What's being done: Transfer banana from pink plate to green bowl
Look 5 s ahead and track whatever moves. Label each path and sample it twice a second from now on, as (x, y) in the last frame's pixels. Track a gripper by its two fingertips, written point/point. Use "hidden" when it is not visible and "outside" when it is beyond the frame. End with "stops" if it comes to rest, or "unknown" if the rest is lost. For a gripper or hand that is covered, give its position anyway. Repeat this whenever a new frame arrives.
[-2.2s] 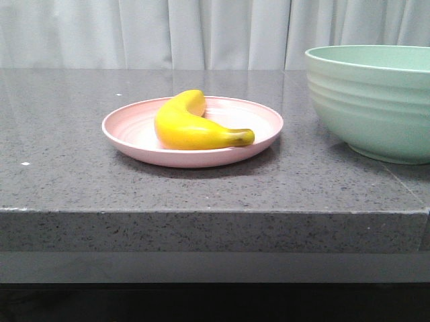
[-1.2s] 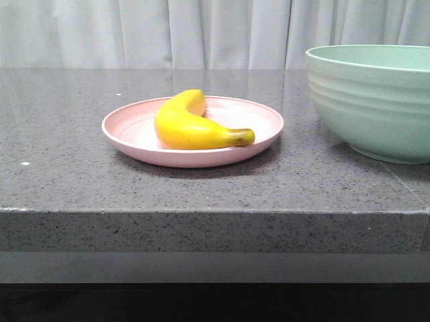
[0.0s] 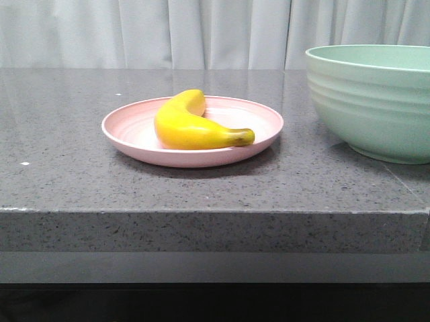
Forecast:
yellow banana: (192, 125) (192, 125) (192, 125) (192, 125) (192, 125) (192, 125) (194, 124) (194, 125) (193, 117) (193, 108) hidden
pink plate: (192, 131) (192, 131) (192, 131) (192, 131) (192, 131) (192, 131) (192, 131) (192, 131) (196, 135) (201, 138) (201, 138)
robot's left gripper: outside outside outside outside (82, 16)/(123, 13) (133, 85)/(173, 81) (148, 115)/(189, 111) (151, 134)/(192, 131) (159, 134)/(185, 132) (168, 108)/(193, 105) outside

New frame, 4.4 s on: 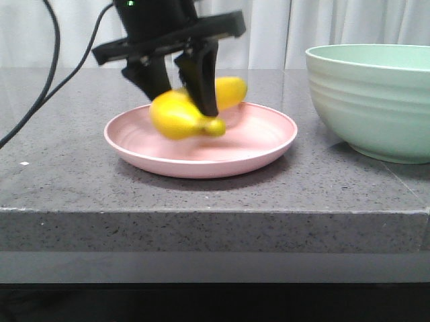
yellow banana: (193, 108) hidden hidden (13, 7) (77, 26) (97, 27) (99, 26) (99, 26) (99, 26) (99, 26) (103, 29)
robot's left gripper: (164, 119)/(189, 117) outside outside outside outside outside stops

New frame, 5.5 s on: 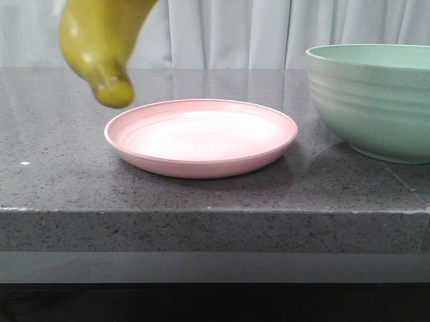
yellow banana: (107, 32) (169, 53) (191, 50) (248, 36) (378, 10) (411, 50) (416, 67) stops
robot's left gripper: outside (155, 13)/(192, 21) outside outside outside outside outside outside outside outside outside

